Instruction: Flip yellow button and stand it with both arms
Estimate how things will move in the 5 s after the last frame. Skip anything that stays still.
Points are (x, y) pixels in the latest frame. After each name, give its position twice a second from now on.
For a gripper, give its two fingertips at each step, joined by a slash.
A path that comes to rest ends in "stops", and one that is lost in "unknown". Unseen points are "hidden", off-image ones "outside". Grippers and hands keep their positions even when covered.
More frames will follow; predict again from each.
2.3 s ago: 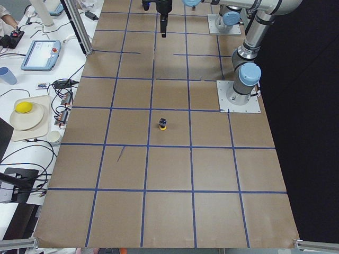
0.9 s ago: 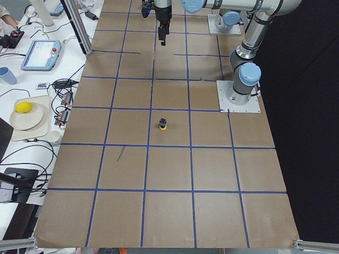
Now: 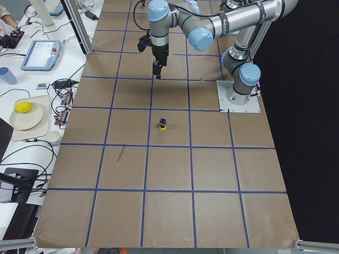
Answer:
yellow push button with black body: (163, 124) (163, 124) (163, 124) (163, 124) (163, 124) (163, 124) (162, 120) (162, 116) hidden hidden hidden
robot's left gripper: (159, 79)/(164, 68) (160, 109)/(165, 97) (160, 122)/(165, 110) (161, 124)/(167, 112) (160, 126)/(166, 114) (160, 127)/(165, 117) (161, 124)/(163, 119) (160, 109)/(162, 105) (157, 65)/(159, 60) (160, 26)/(161, 20) outside

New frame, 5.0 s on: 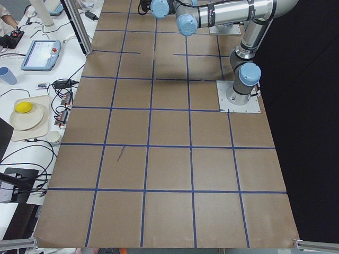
robot's left gripper: outside outside outside outside outside outside outside outside (157, 10)/outside (155, 33)/(153, 19) (155, 41)/(155, 30)

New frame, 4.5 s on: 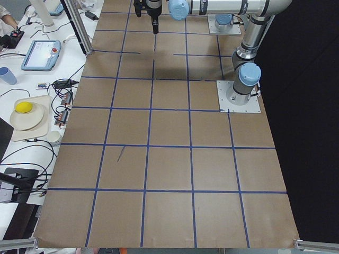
robot's left gripper: (155, 34)/(154, 20) (155, 40)/(155, 30) (154, 38)/(155, 27) stops
robot's right gripper: outside outside outside outside outside (163, 0)/outside (163, 1)/outside (163, 2)/outside (164, 3)/outside (166, 0)/outside outside

